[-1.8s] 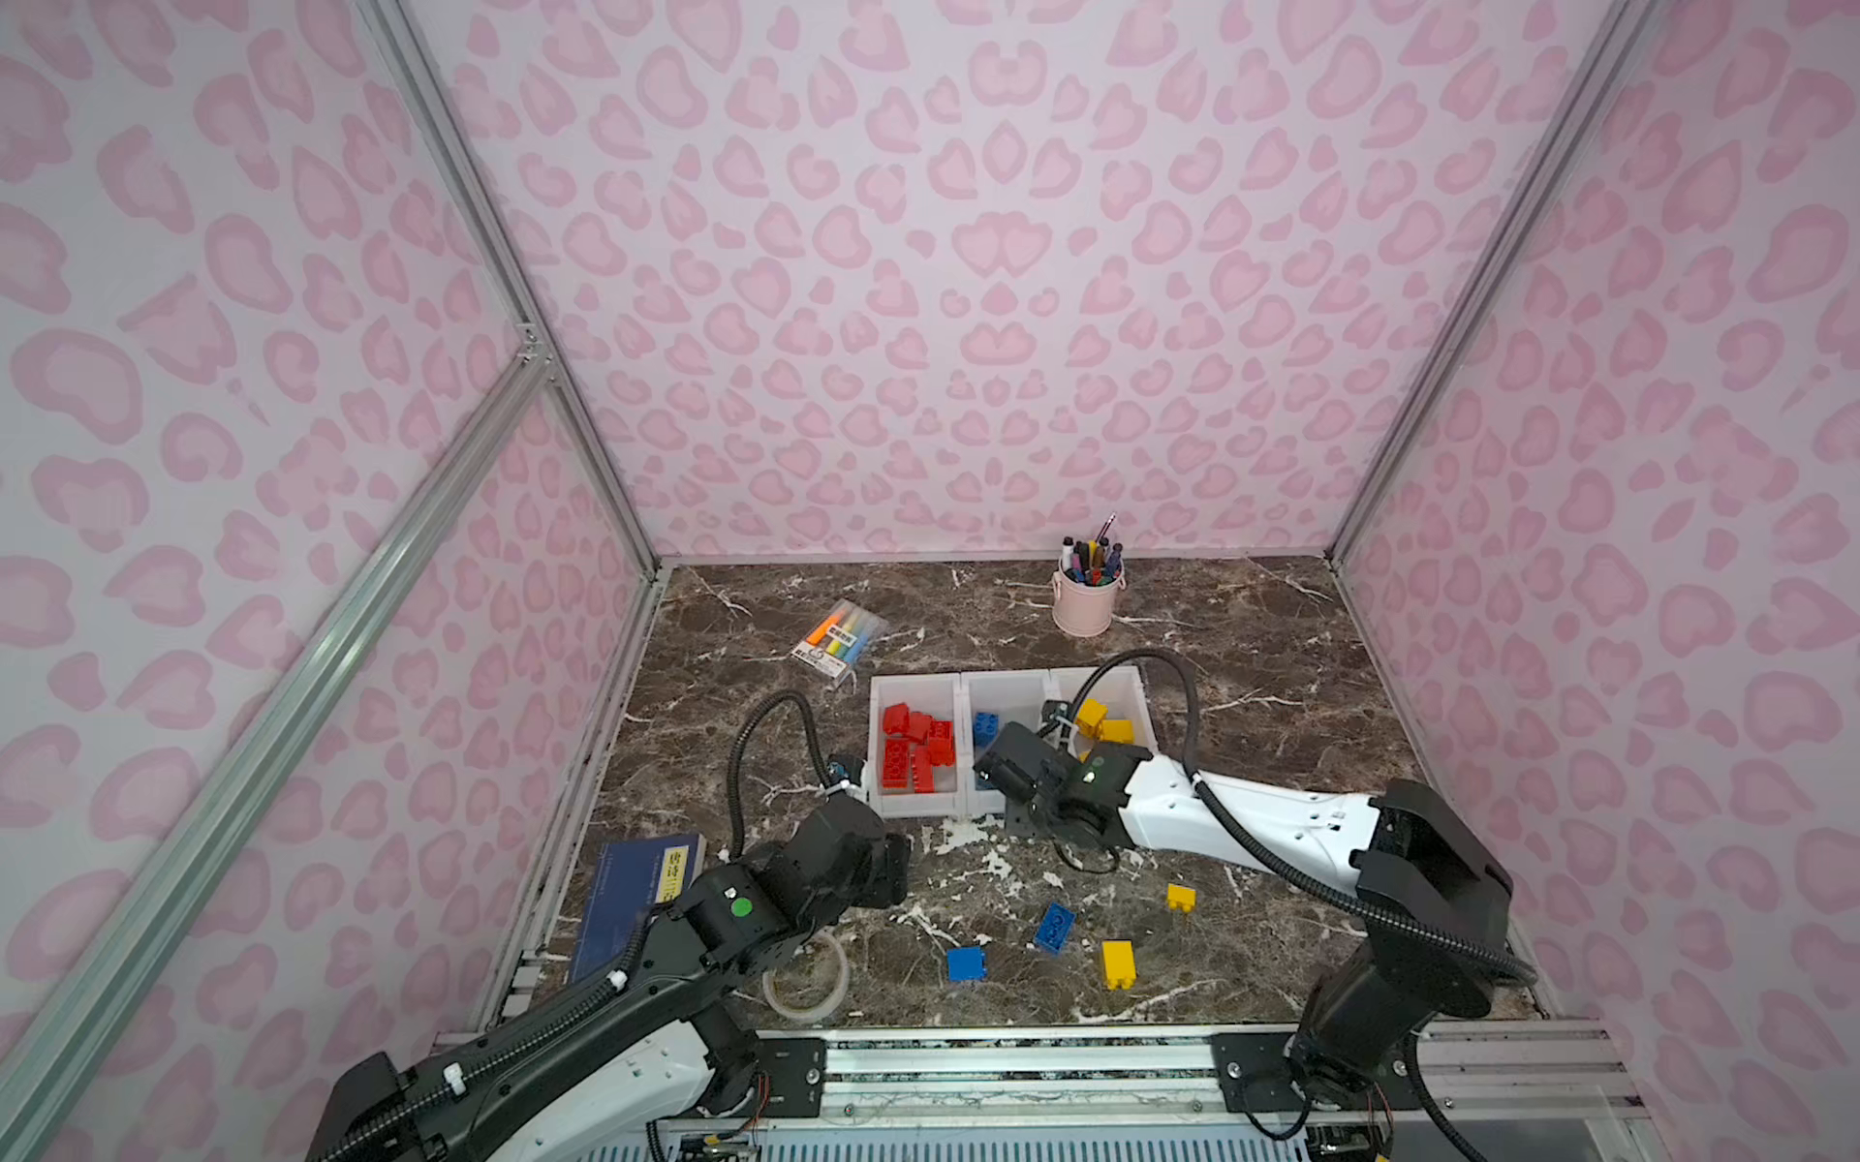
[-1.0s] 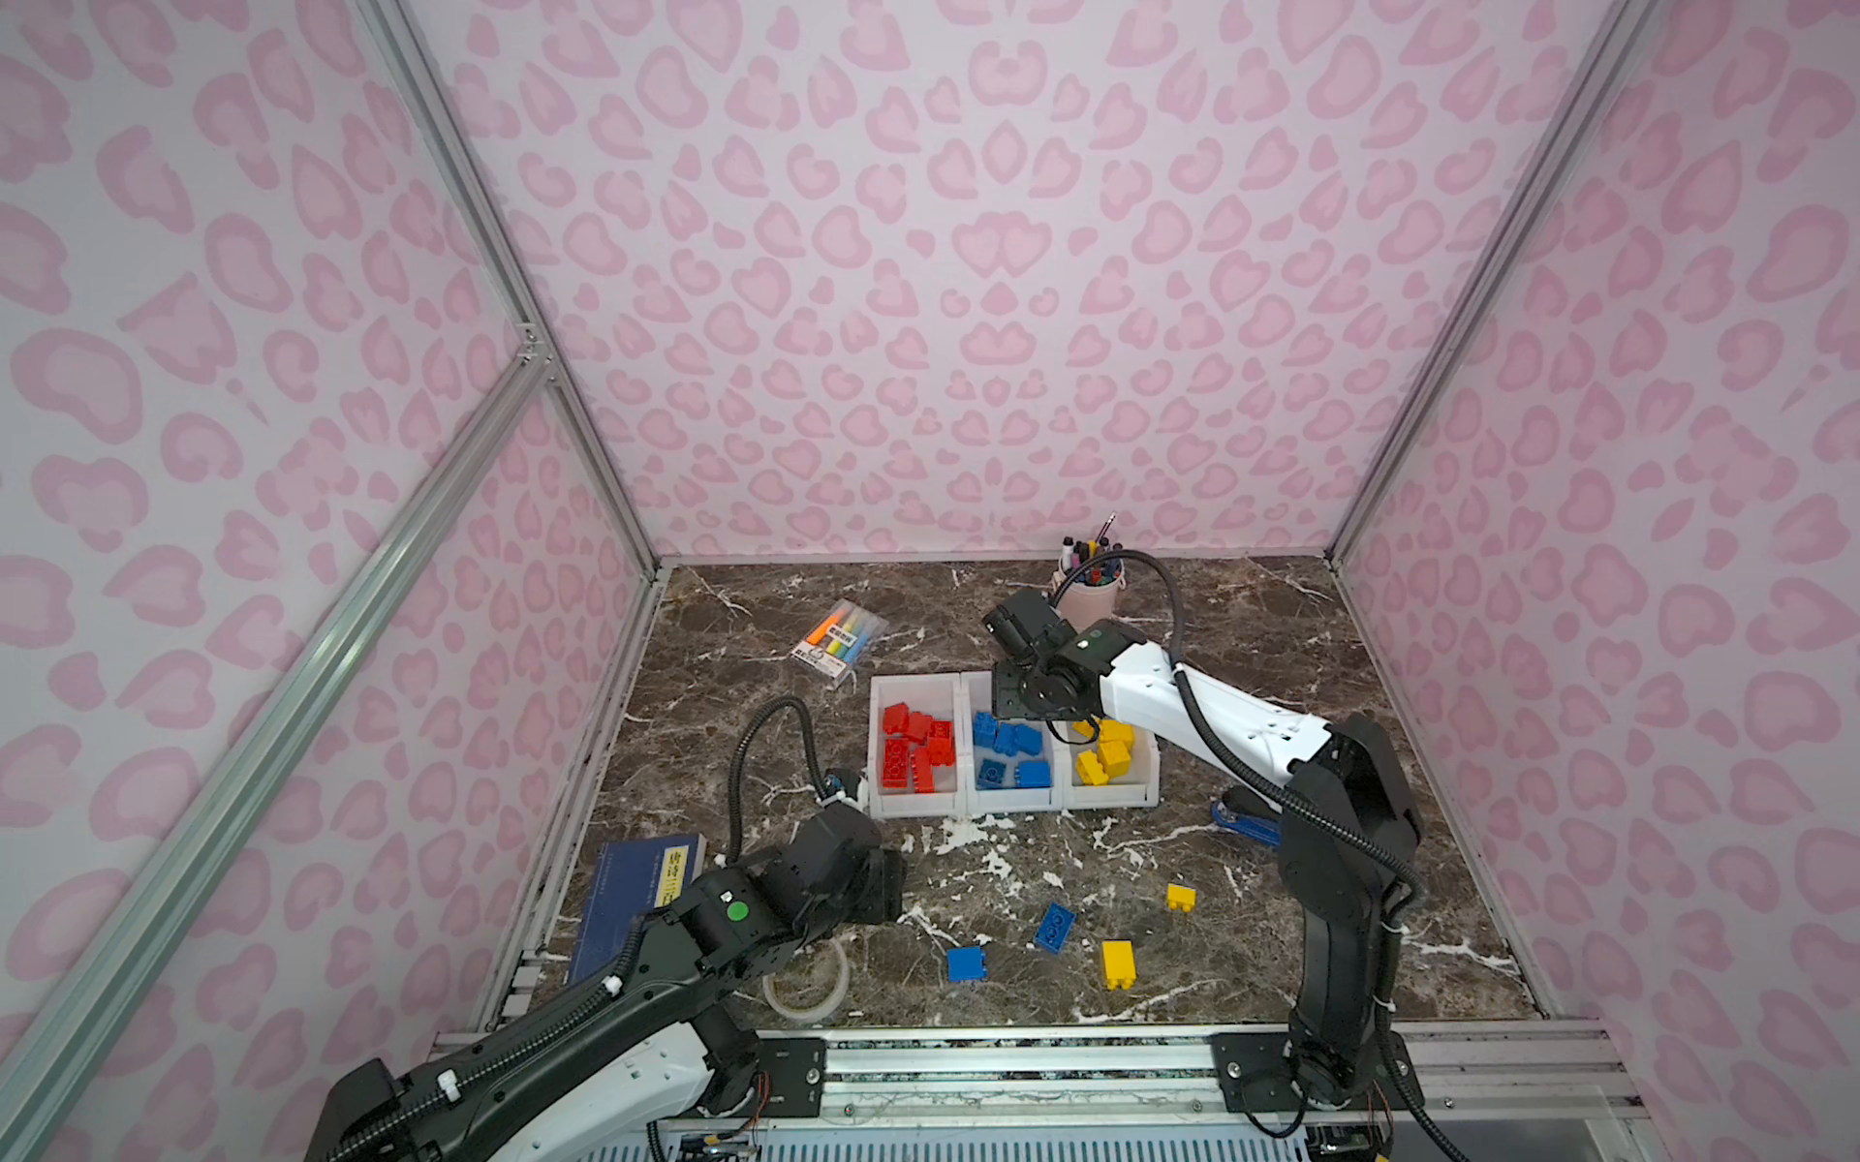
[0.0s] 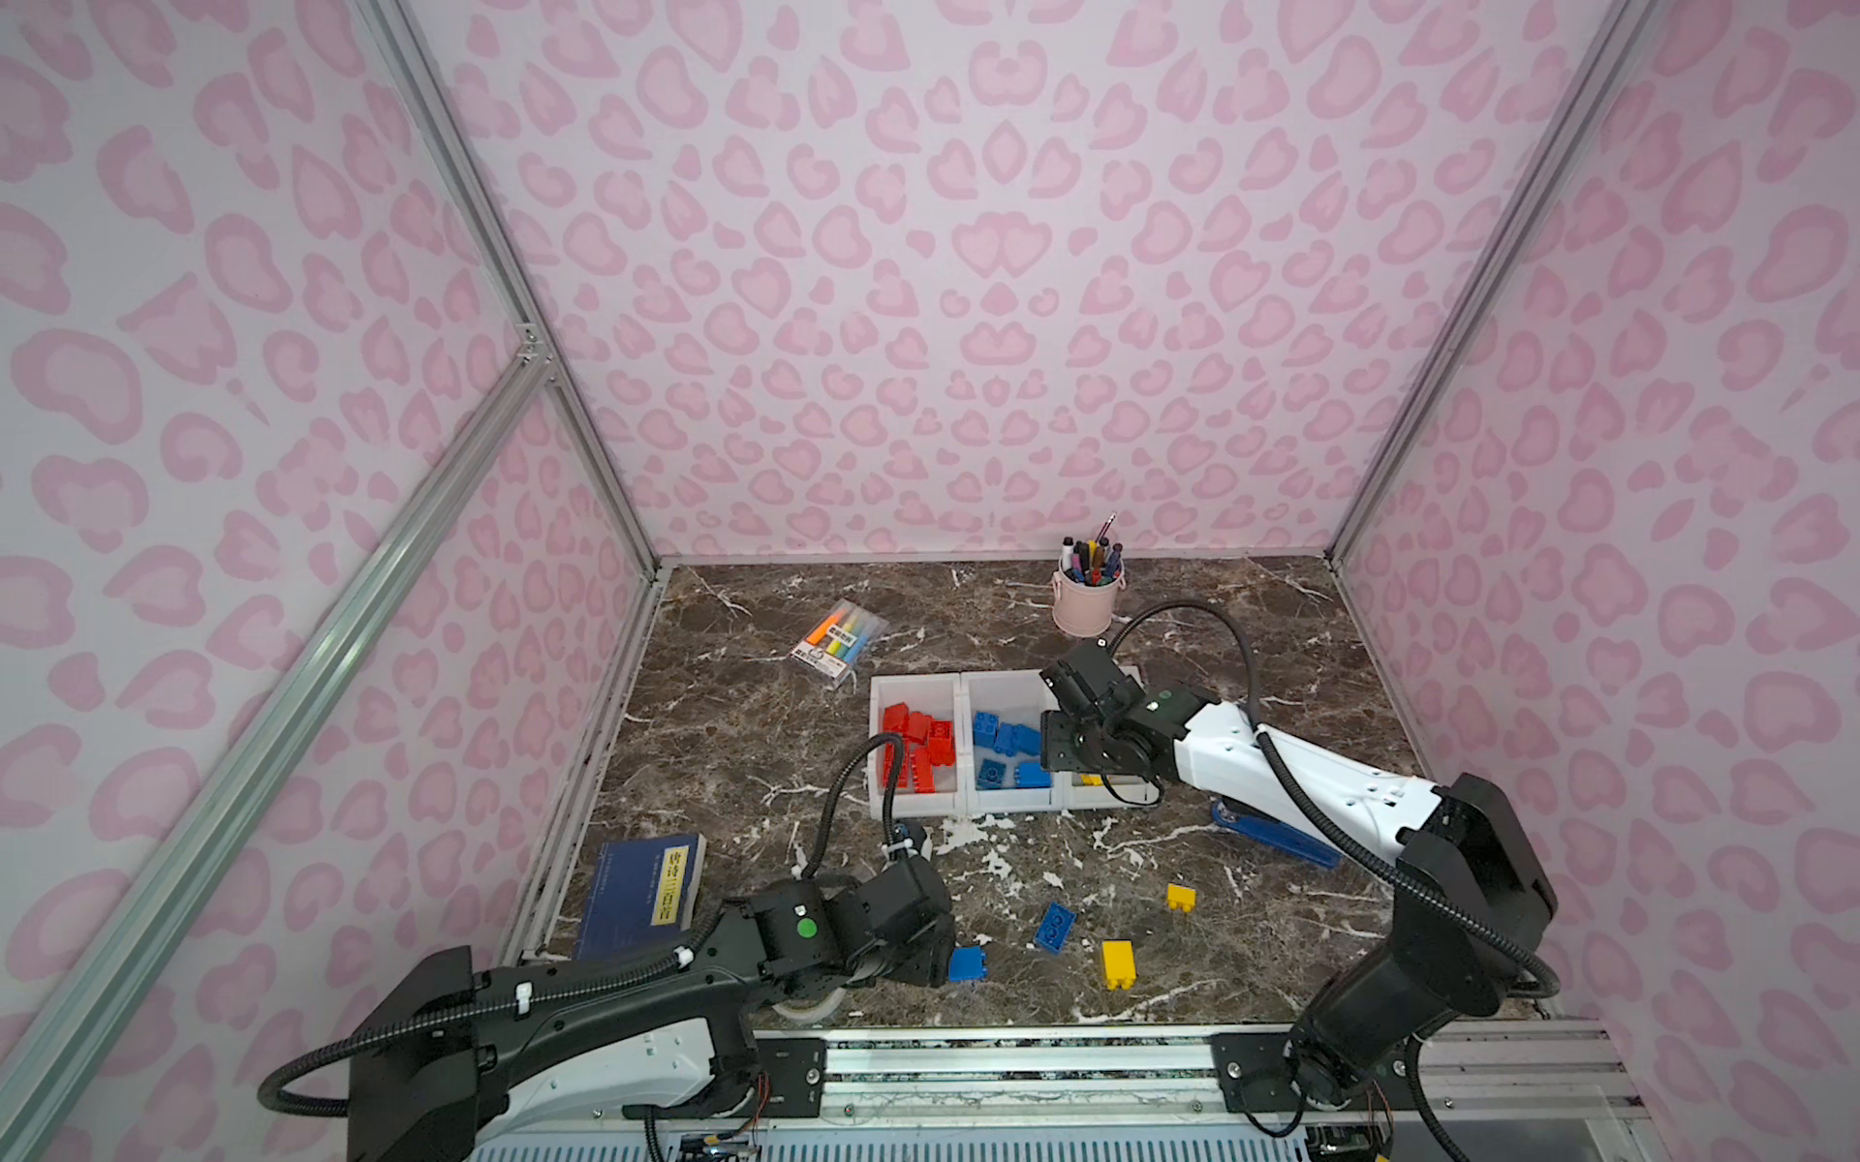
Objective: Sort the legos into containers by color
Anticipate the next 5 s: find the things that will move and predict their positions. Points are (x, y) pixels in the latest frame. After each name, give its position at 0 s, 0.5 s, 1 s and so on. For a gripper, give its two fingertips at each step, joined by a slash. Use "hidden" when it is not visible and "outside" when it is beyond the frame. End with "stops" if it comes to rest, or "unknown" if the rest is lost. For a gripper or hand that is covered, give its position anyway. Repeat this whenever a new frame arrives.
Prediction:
square blue lego brick: (965, 962) hidden hidden hidden hidden hidden hidden (1003, 758) stops
robot's left gripper: (898, 928)/(952, 939) (947, 953)/(1004, 969) (950, 962)/(997, 976) (966, 946)/(998, 957) (987, 783)/(1018, 791) (985, 710)/(1031, 722) (970, 717)/(1020, 727) (933, 740)/(985, 749) (908, 775)/(960, 781) (912, 790)/(964, 795) (914, 792)/(966, 796)
robot's right gripper: (1044, 745)/(1091, 748) (1065, 746)/(1113, 750) (1099, 763)/(1147, 770) (1110, 768)/(1158, 775) (1122, 771)/(1170, 781) (1143, 800)/(1190, 813) (1147, 815)/(1195, 827) (1160, 853)/(1210, 865) (1172, 882)/(1215, 894) (1161, 889)/(1197, 898) (1163, 888)/(1187, 894)

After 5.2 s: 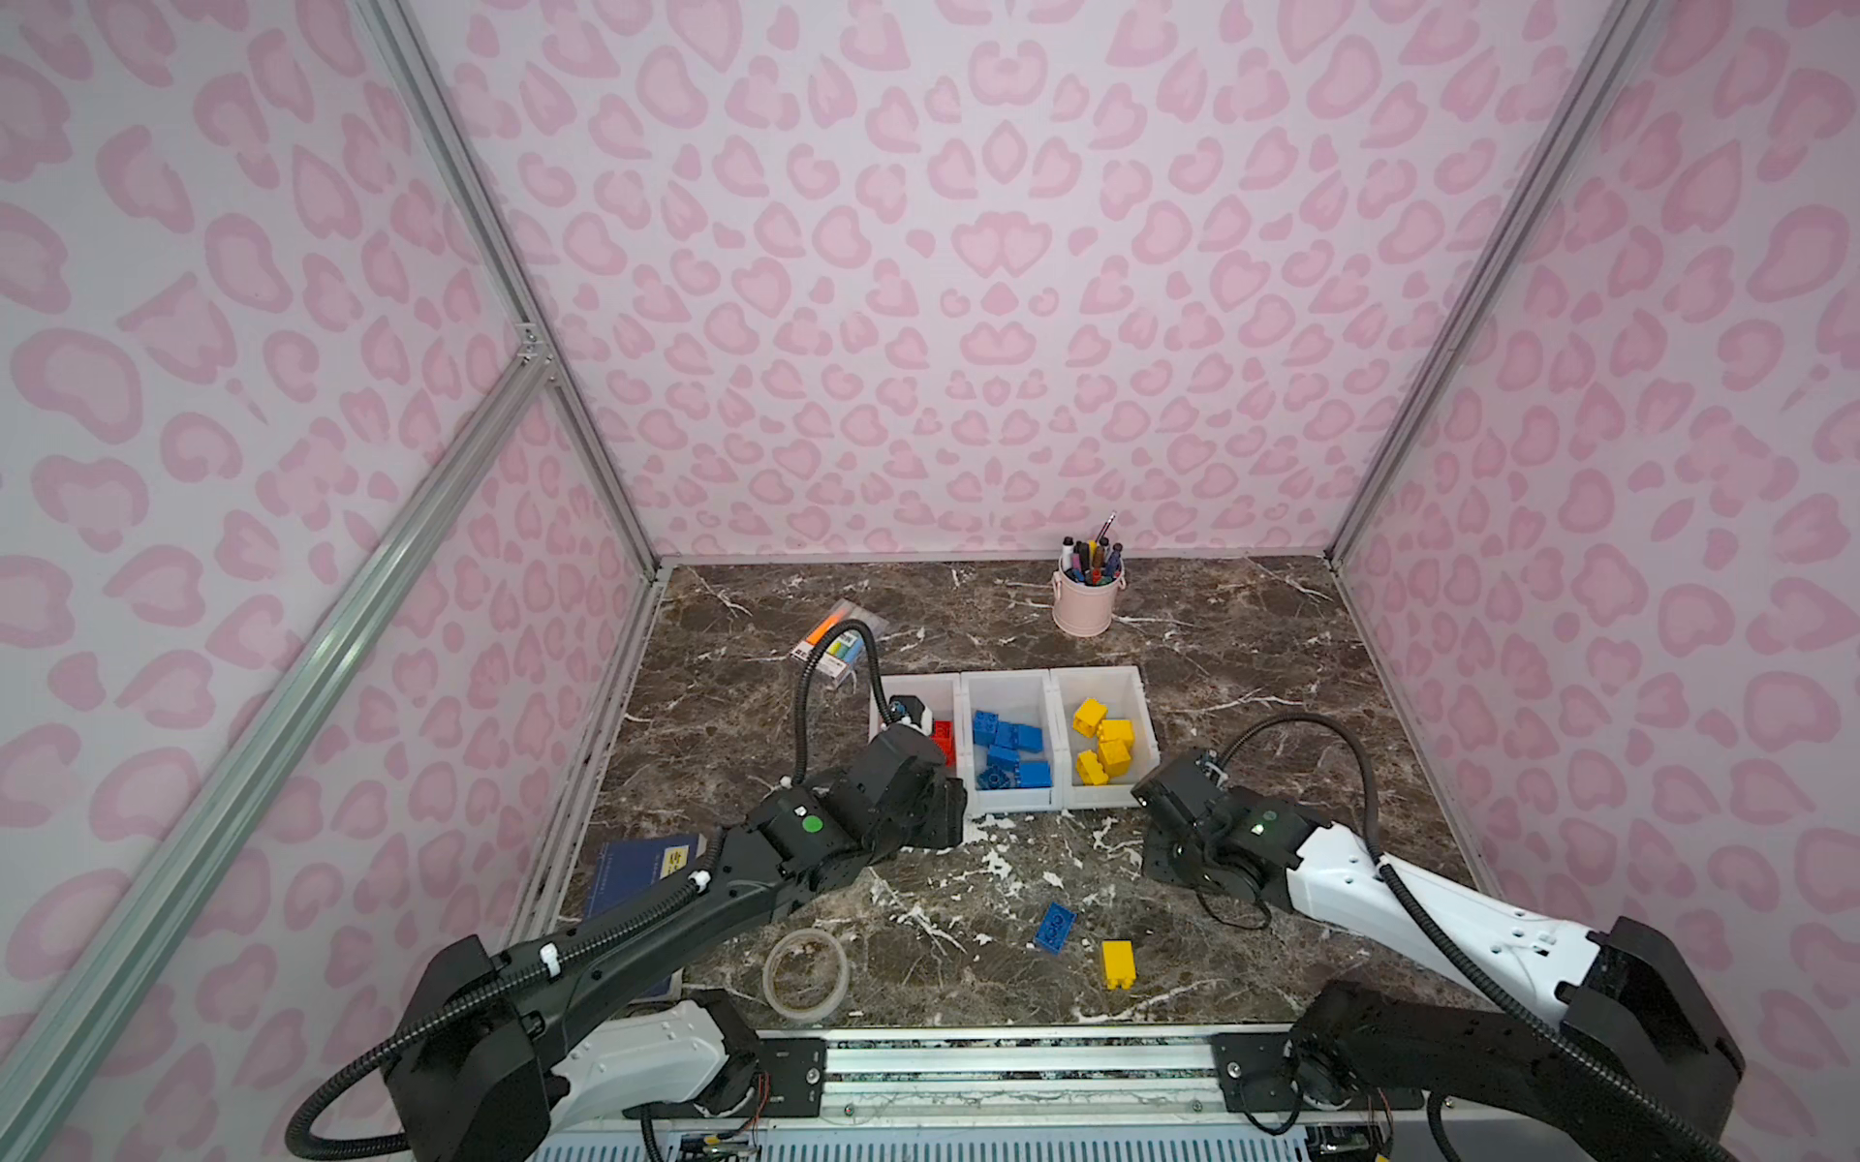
robot's left gripper: (913, 791)/(964, 795) (908, 821)/(960, 826) (917, 848)/(970, 855) (923, 853)/(976, 863) (947, 861)/(1000, 877) (1020, 902)/(1069, 935) (1039, 912)/(1082, 946) (1049, 918)/(1078, 942) (1053, 915)/(1076, 933) (1037, 740)/(1062, 752) (1005, 683)/(1034, 694)
robot's right gripper: (1153, 856)/(1177, 861) (1095, 714)/(1118, 716) (1070, 718)/(1112, 720) (1080, 725)/(1123, 728) (1108, 739)/(1153, 744) (1157, 781)/(1204, 791) (1175, 790)/(1223, 802) stops

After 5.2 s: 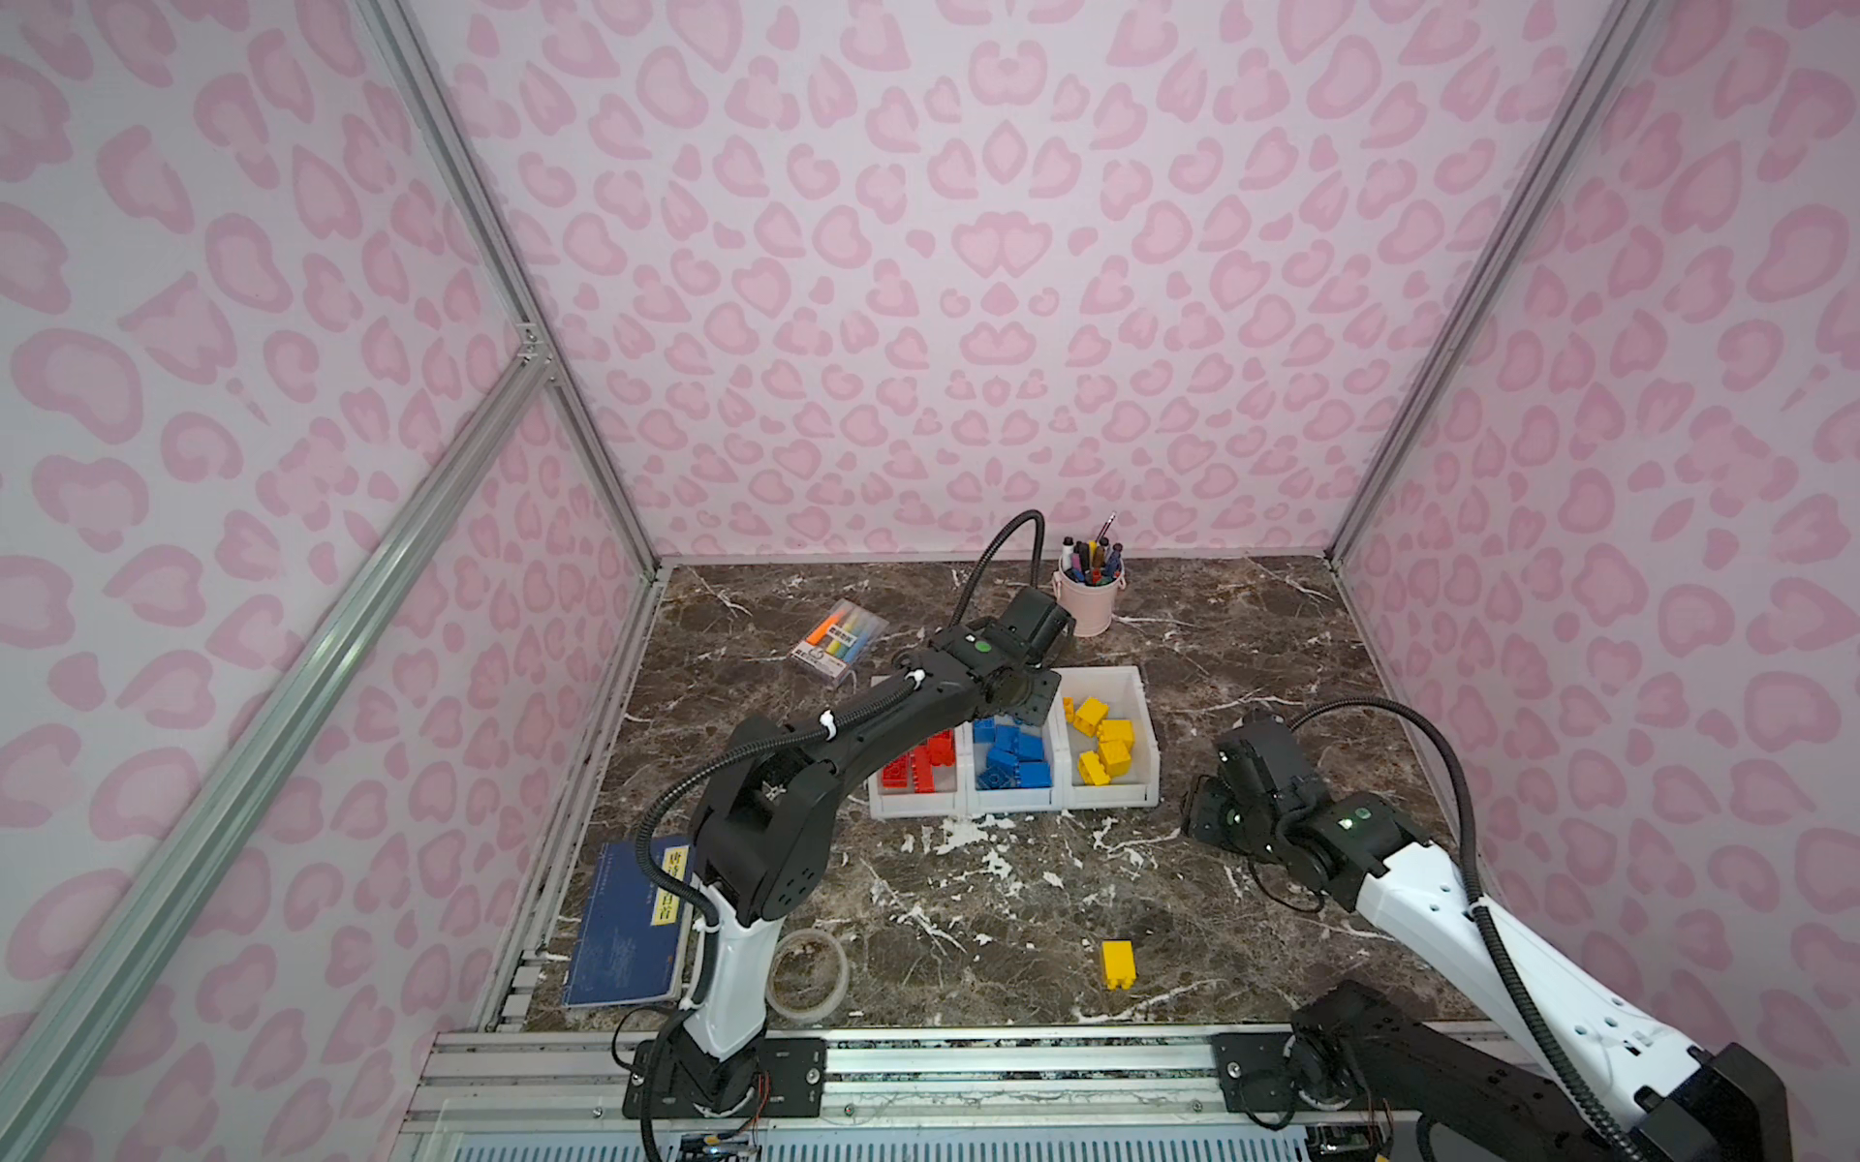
long yellow lego brick: (1119, 962) (1119, 962) (1119, 962) (1119, 962) hidden hidden hidden (1081, 737) stops
robot's left gripper: (1003, 675)/(1042, 690) (982, 678)/(1026, 692) (933, 729)/(980, 738) (904, 764)/(952, 768) (905, 768)/(953, 771) (903, 765)/(951, 767) (883, 774)/(932, 774) (872, 782)/(922, 782) (869, 780)/(919, 779) (769, 742)/(853, 732) (673, 767)/(749, 736)
robot's right gripper: (1181, 802)/(1225, 816) (1180, 808)/(1224, 822) (1134, 858)/(1179, 864) (1099, 930)/(1146, 931) (1102, 958)/(1132, 958) (1109, 884)/(1132, 887) (1100, 720)/(1121, 722) (1076, 710)/(1113, 712) (1080, 709)/(1119, 711) (1145, 653)/(1191, 656) (1235, 730)/(1314, 744)

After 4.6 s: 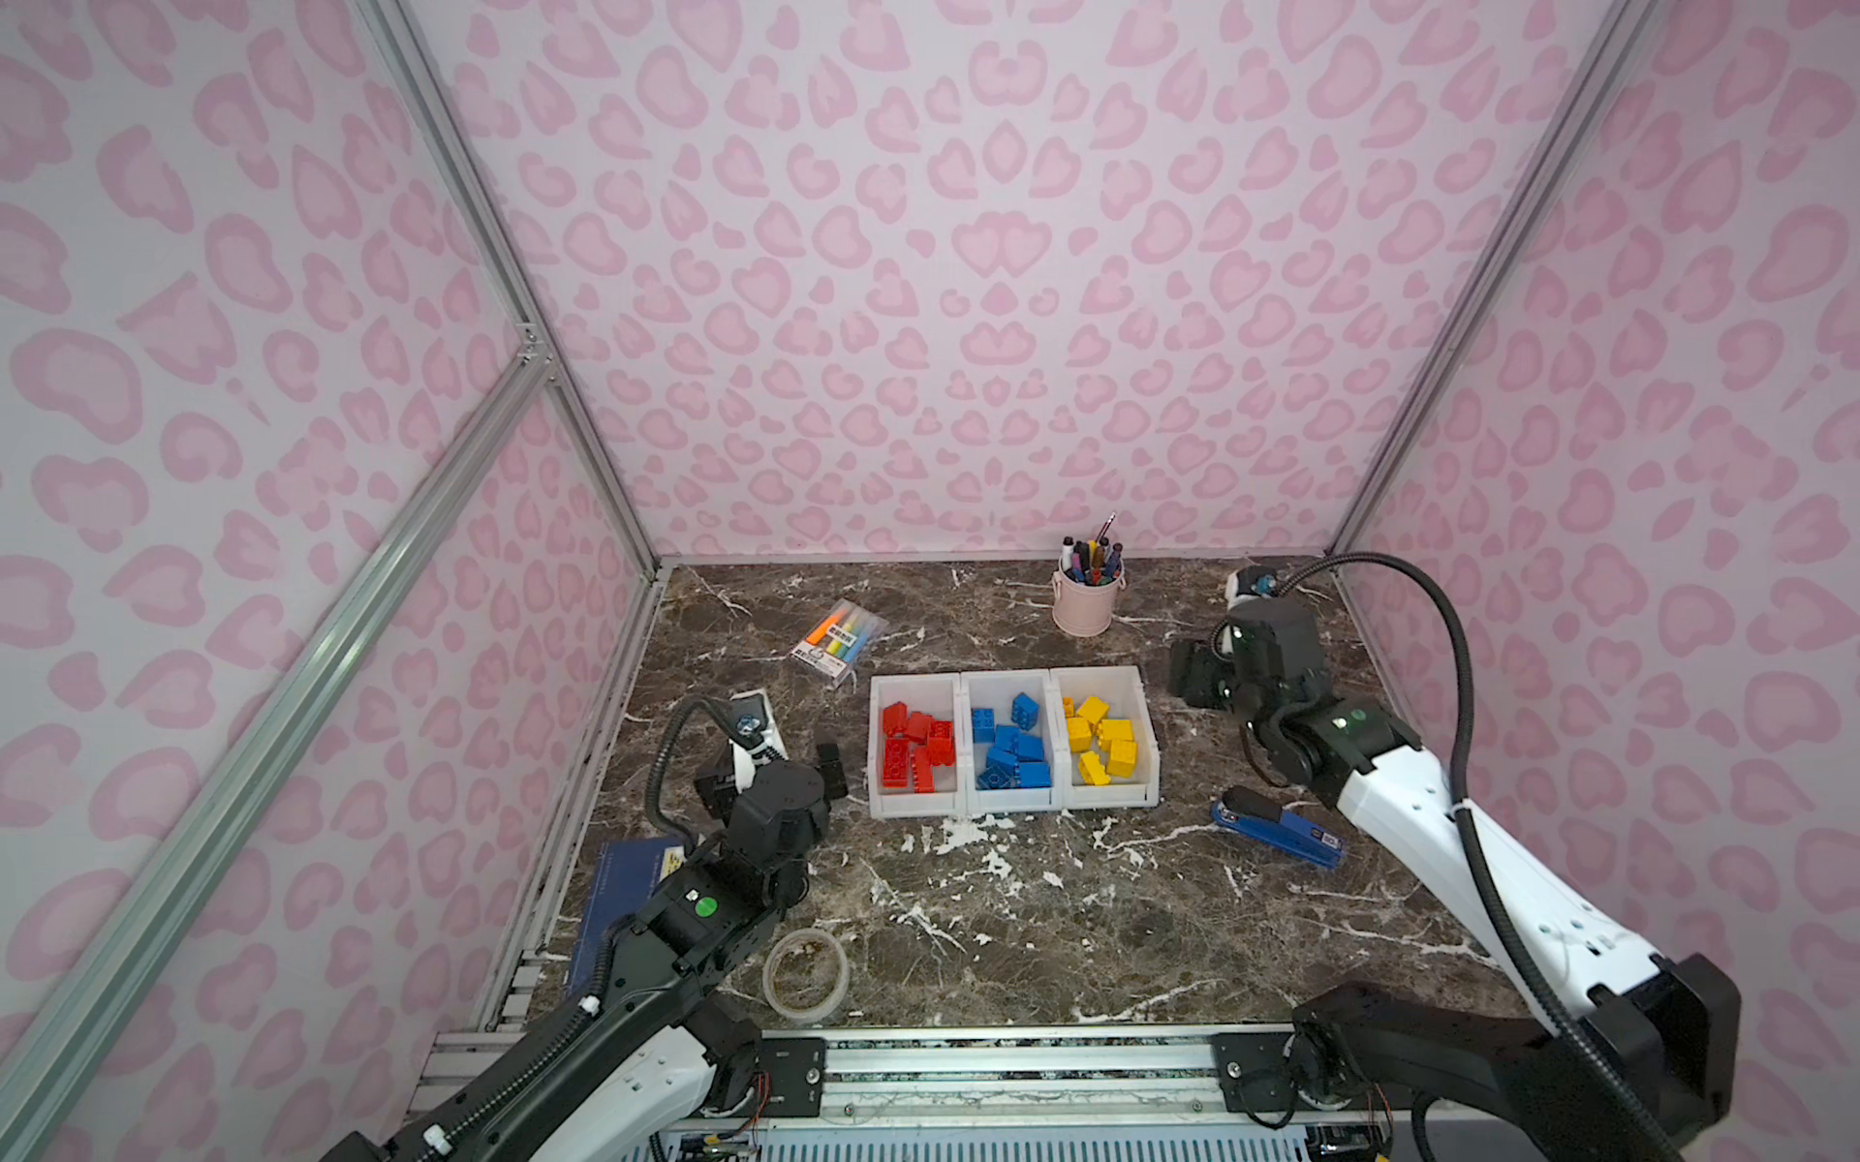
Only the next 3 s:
robot's left gripper: (733, 743)/(816, 725) (673, 769)/(747, 738) (677, 730)/(747, 701) (703, 716)/(773, 703) stops
robot's right gripper: (1168, 647)/(1230, 653) (1253, 740)/(1331, 759) (1239, 716)/(1314, 729) (1232, 700)/(1306, 710) stops

